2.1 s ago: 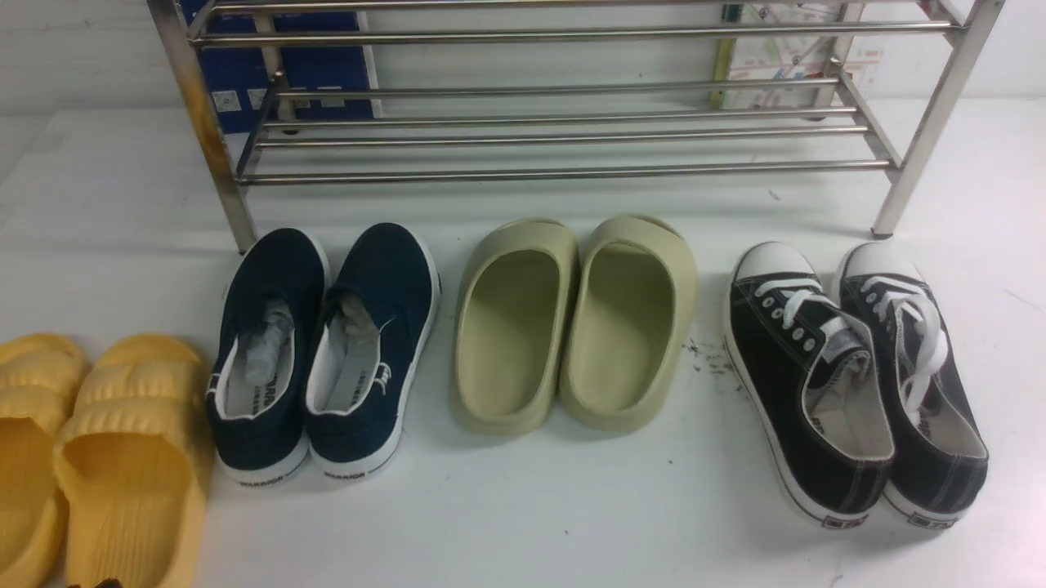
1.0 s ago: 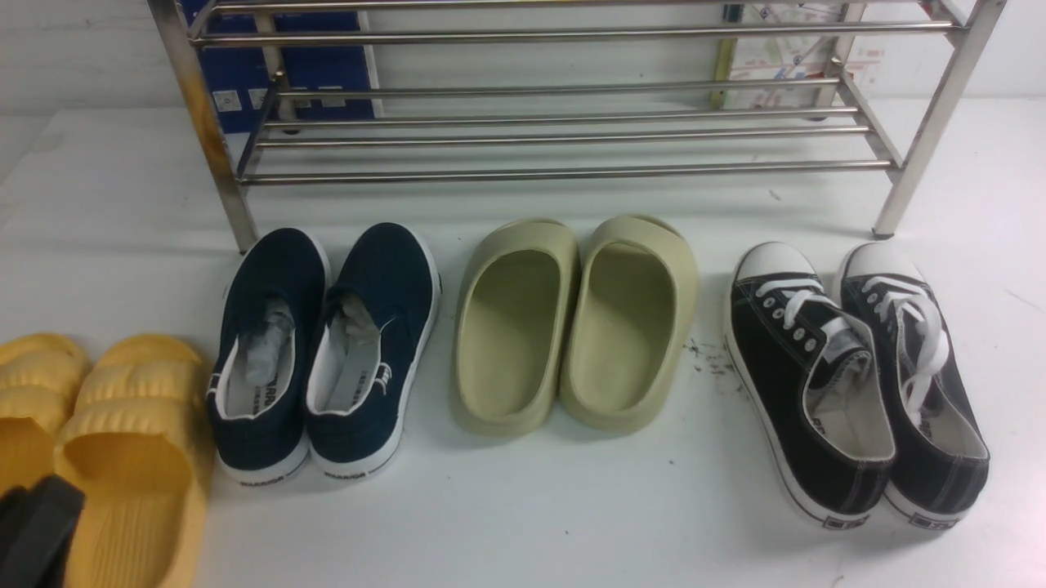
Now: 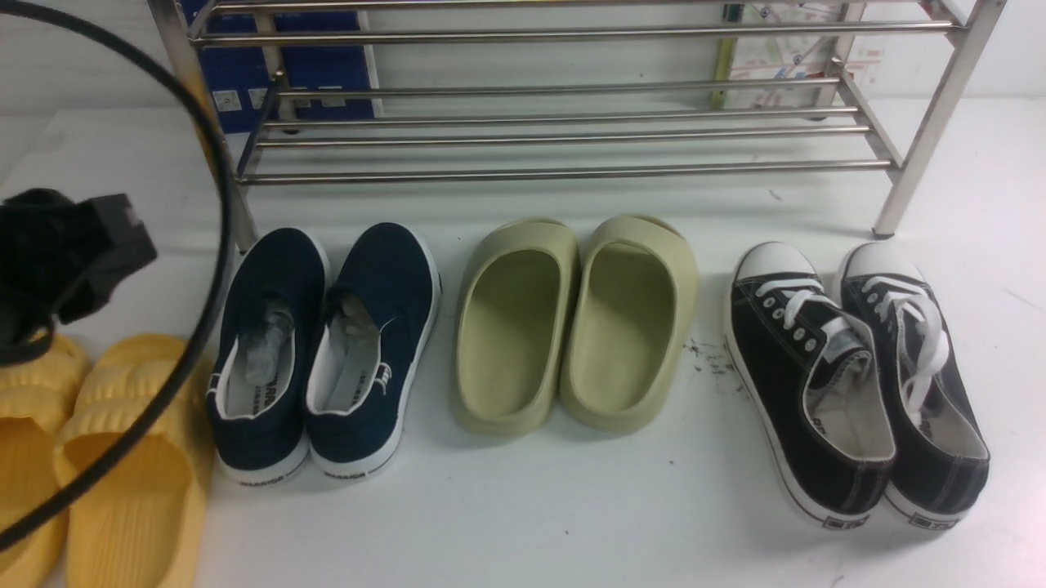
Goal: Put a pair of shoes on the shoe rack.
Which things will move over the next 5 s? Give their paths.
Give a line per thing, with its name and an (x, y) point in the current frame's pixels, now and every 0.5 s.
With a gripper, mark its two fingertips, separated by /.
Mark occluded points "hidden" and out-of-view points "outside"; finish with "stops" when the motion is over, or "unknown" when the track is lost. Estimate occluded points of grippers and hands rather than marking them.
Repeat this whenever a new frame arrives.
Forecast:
navy slip-on shoe: (268, 356) (268, 356) (268, 356) (268, 356) (268, 357) (266, 359) (240, 356) (263, 254) (307, 197) (322, 171) (327, 162)
robot's left gripper: (99, 252)/(139, 236) (217, 305)/(257, 295) (232, 340)/(288, 331) (252, 329)/(299, 318) (277, 355)/(307, 348) (267, 391)/(295, 385) (251, 357)/(254, 357) (286, 254)/(289, 254) (321, 195)/(323, 195) (349, 159)/(351, 159) (312, 143)/(364, 144)

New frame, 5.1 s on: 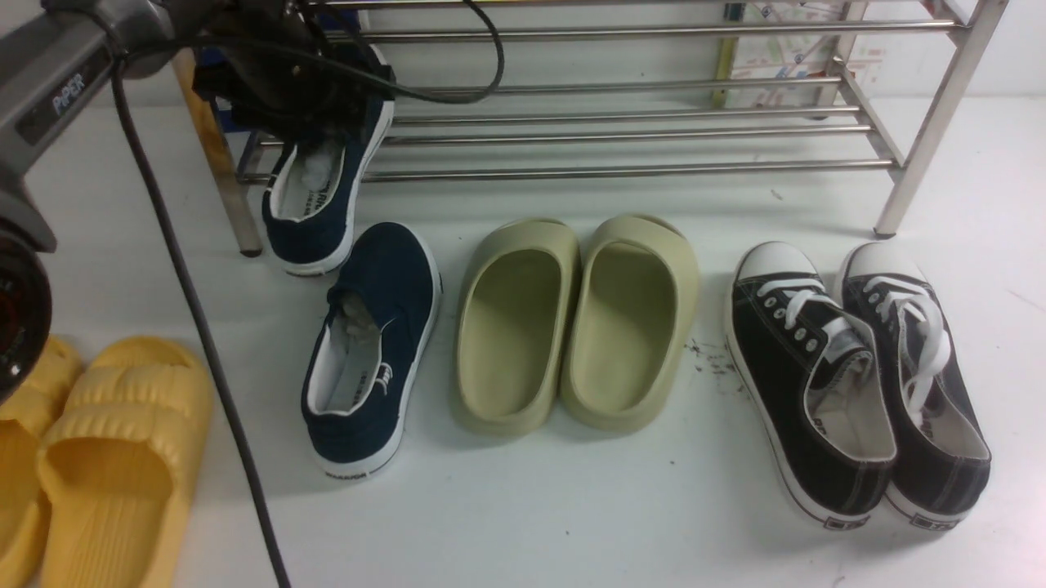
navy slip-on shoe: (329, 160) (327, 162) (325, 158) (326, 143) (326, 129) stops
navy slip-on shoe: (371, 350) (371, 350) (371, 350) (371, 350) (371, 350) (371, 350) (371, 350) (371, 350) (373, 346) (396, 307) (417, 254)
robot's left gripper: (301, 135)/(361, 136) (294, 194)/(300, 194) (294, 280)/(294, 280) (320, 223)/(320, 223) (318, 180)/(318, 180) (312, 188)/(315, 187) (243, 180)/(301, 174) (252, 370)/(301, 361) (313, 423)/(344, 415) (368, 347)/(370, 346) (378, 344)/(380, 343)

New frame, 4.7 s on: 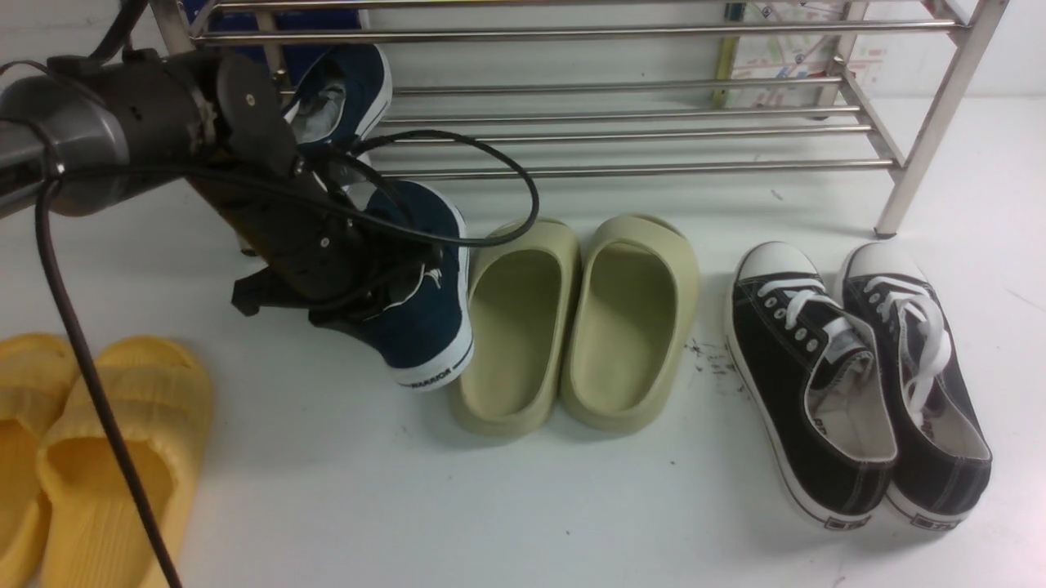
navy slip-on shoe: (410, 283) (422, 234) (433, 186) (438, 144) (430, 137) (423, 140) (423, 139) (423, 139) (423, 138) (422, 134) (422, 129)
robot's left gripper: (388, 335)/(391, 334) (356, 347)/(359, 347) (374, 264)/(376, 264) (396, 193)/(399, 192) (389, 189)/(391, 189) (381, 182)/(392, 180) (357, 153)/(396, 145) (399, 185)/(423, 181) (425, 216)/(425, 216) (411, 203)/(411, 203) (411, 193)/(411, 192)

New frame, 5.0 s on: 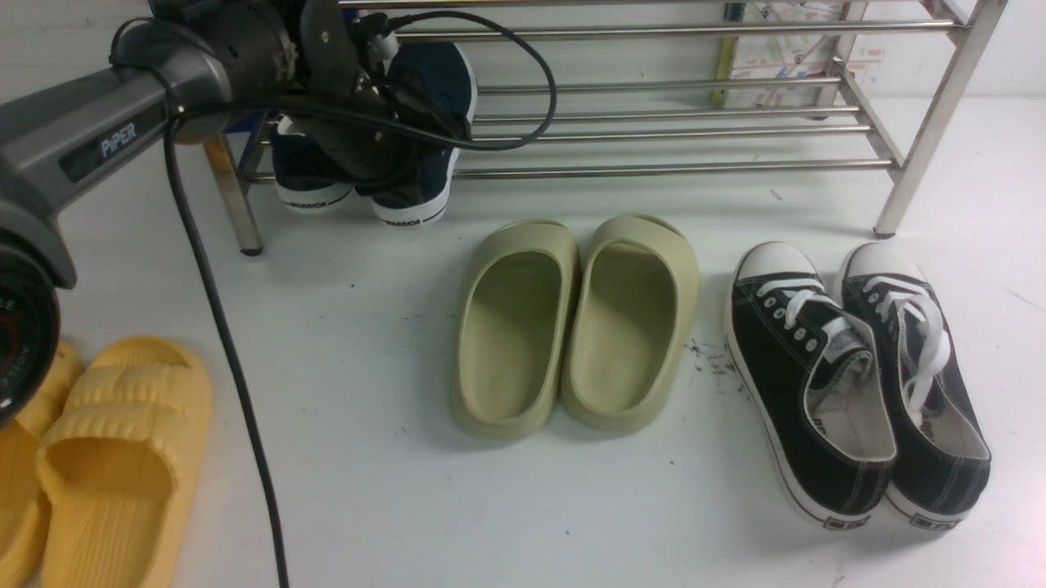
robot's left gripper: (411, 193)/(411, 192) (416, 164)/(416, 164) (408, 161)/(412, 160) (349, 108)/(392, 100) (160, 148)/(160, 148) (4, 451)/(4, 451) outside outside outside stops

